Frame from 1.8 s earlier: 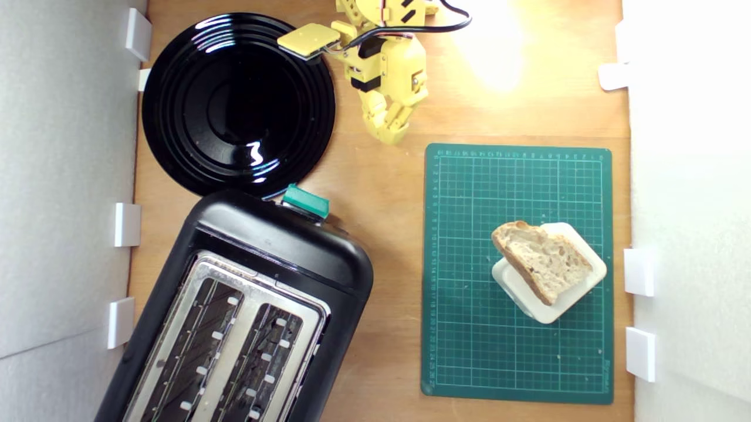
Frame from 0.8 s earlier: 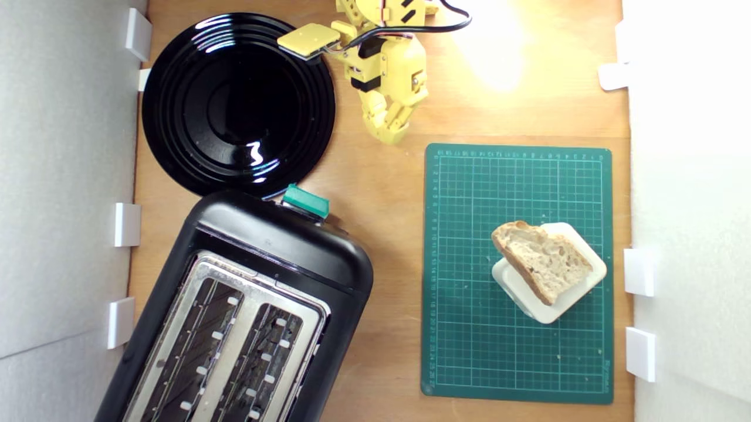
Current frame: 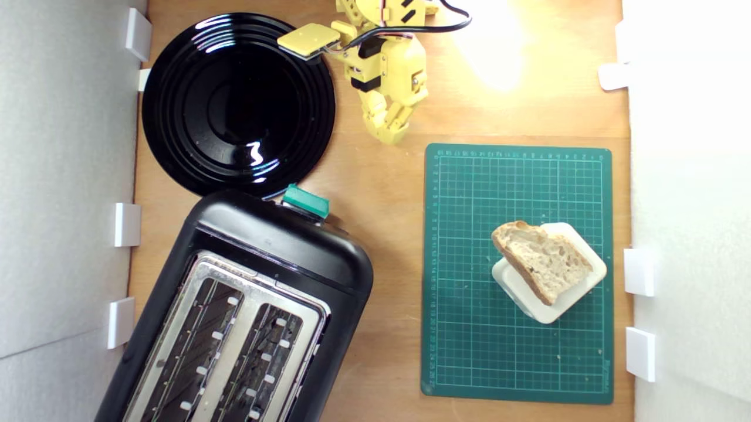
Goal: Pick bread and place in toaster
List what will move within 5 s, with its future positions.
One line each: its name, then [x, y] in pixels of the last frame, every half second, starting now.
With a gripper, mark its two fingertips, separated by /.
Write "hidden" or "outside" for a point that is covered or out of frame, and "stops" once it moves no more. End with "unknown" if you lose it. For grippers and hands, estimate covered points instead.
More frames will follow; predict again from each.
yellow gripper: [379, 136]/[388, 142] [379, 136]/[388, 142] [380, 136]/[389, 142] [381, 136]/[391, 142] [385, 144]/[394, 150] [389, 154]/[398, 160] [393, 162]/[403, 168] [405, 176]/[414, 182] [426, 190]/[437, 196] [452, 195]/[464, 200] [458, 195]/[471, 200]

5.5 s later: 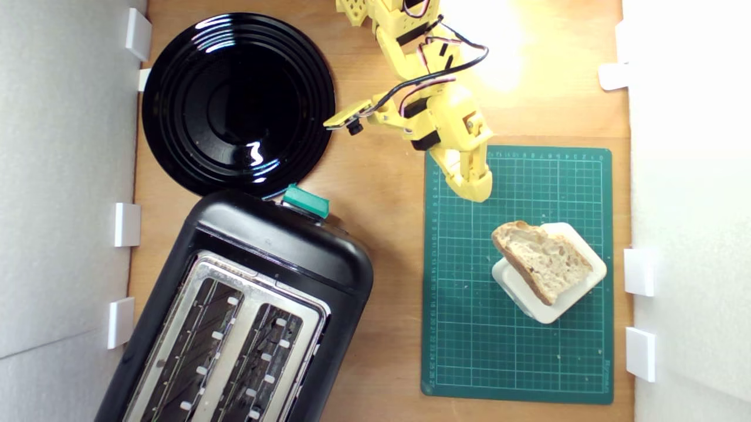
yellow gripper: [465, 195]/[479, 199] [460, 202]/[478, 209] [459, 202]/[481, 213] [466, 205]/[495, 219] [474, 209]/[508, 224] [486, 217]/[518, 236] [494, 226]/[528, 244] [501, 232]/[536, 247] [504, 236]/[539, 253] [505, 241]/[540, 259] [506, 243]/[542, 262]

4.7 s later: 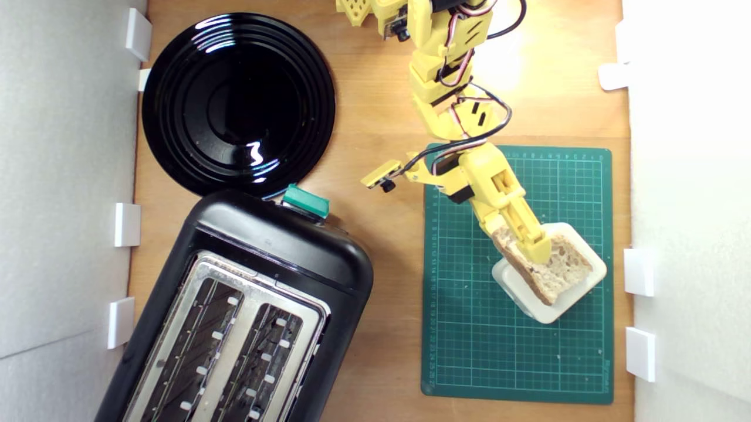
slice of bread: [543, 261] [543, 261] [543, 264] [546, 268] [548, 273] [514, 294] [456, 327] [394, 287] [331, 247] [259, 210] [209, 203]
yellow gripper: [506, 243]/[541, 261] [507, 244]/[543, 263] [515, 250]/[537, 260] [516, 251]/[539, 262] [517, 253]/[540, 264] [481, 266]/[504, 280] [419, 288]/[442, 306] [361, 245]/[392, 266] [303, 202]/[342, 226] [235, 171]/[280, 199] [185, 165]/[237, 197]

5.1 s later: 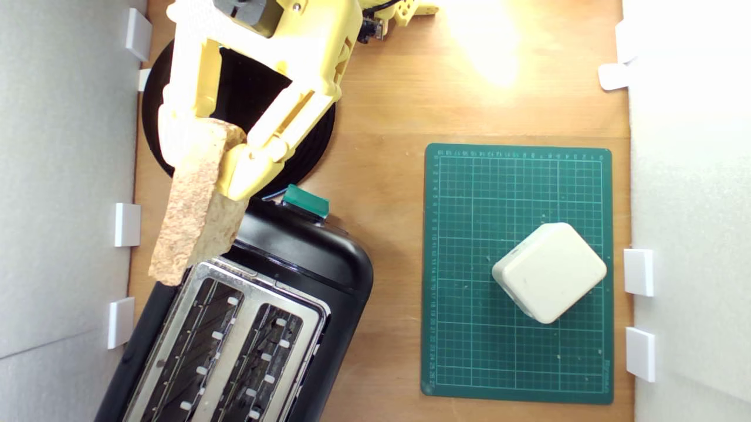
slice of bread: [201, 203] [187, 230] [201, 262] [195, 282] [193, 297] [194, 306] [197, 312] [193, 325] [192, 335] [201, 335] [205, 338]
yellow gripper: [176, 164]/[230, 197] [162, 194]/[221, 223] [175, 234]/[229, 258] [170, 254]/[223, 277] [167, 269]/[220, 291] [169, 279]/[221, 300] [172, 287]/[223, 308] [167, 299]/[219, 321] [166, 309]/[218, 331] [176, 312]/[225, 332] [181, 317]/[228, 337]

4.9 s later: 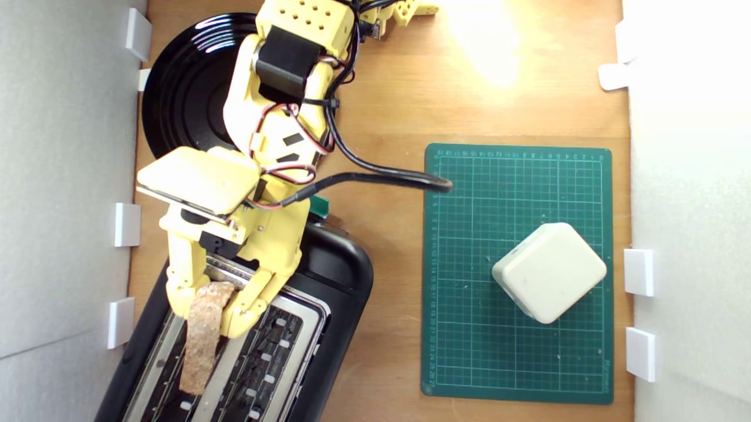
yellow gripper: [182, 315]/[229, 335] [179, 322]/[226, 342] [171, 323]/[233, 348] [114, 298]/[194, 334] [110, 275]/[190, 318] [213, 255]/[279, 290] [273, 219]/[328, 244] [316, 179]/[363, 195] [347, 156]/[383, 165] [360, 159]/[381, 164] [367, 155]/[383, 161]

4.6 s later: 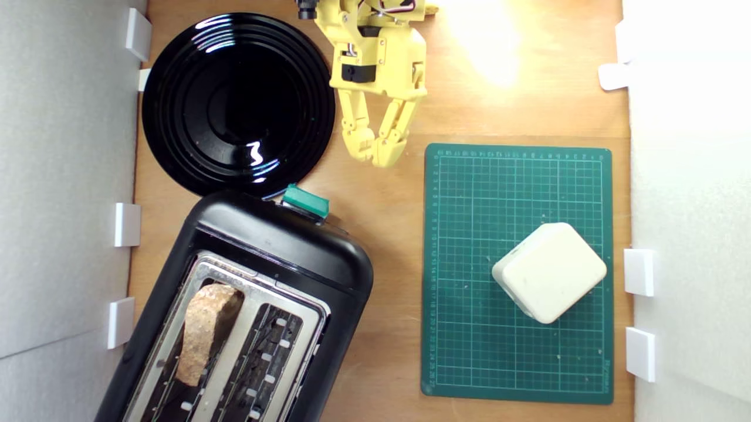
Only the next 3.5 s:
yellow gripper: [363, 159]/[380, 164] [368, 154]/[383, 160] [373, 149]/[386, 156] [374, 140]/[385, 147] stops

